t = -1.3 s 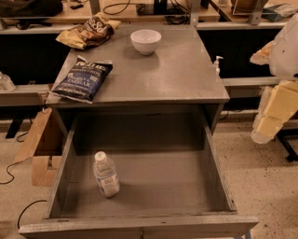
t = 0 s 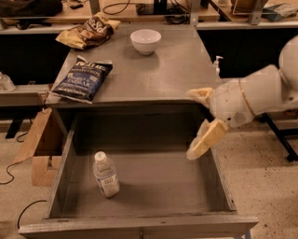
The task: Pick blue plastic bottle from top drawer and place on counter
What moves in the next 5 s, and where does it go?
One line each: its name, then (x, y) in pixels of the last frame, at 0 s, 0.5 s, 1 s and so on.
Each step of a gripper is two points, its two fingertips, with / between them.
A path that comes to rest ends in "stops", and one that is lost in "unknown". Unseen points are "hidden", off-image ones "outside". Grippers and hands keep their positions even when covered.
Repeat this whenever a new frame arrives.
clear plastic bottle with white cap: (106, 176) (106, 176) (106, 176) (106, 176) (106, 176) (106, 175) (105, 172) (112, 154) (125, 120) (139, 83) (153, 56)
robot gripper with yellow fingers: (190, 156)/(187, 94) (174, 165)/(173, 101) (159, 174)/(159, 109) (140, 185)/(143, 119) (116, 199)/(122, 136) (102, 196)/(109, 144) (91, 182)/(101, 152) (98, 162)/(109, 134) (110, 125)/(122, 99) (124, 84)/(138, 62) (138, 56)/(153, 39)

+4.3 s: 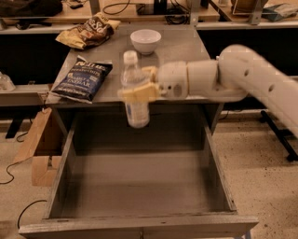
clear plastic bottle with white cap: (135, 91) (148, 65) (162, 38) (166, 47) (168, 57) stops
robot gripper with yellow fingers: (119, 94)/(133, 70) (133, 66)/(148, 47) (148, 37)/(163, 23) (152, 46)/(168, 34) (153, 54)/(169, 44) (152, 54)/(168, 45) (150, 56)/(170, 45) (146, 61)/(177, 43) (146, 63)/(185, 41) (154, 59)/(193, 33) (183, 47)/(218, 17)

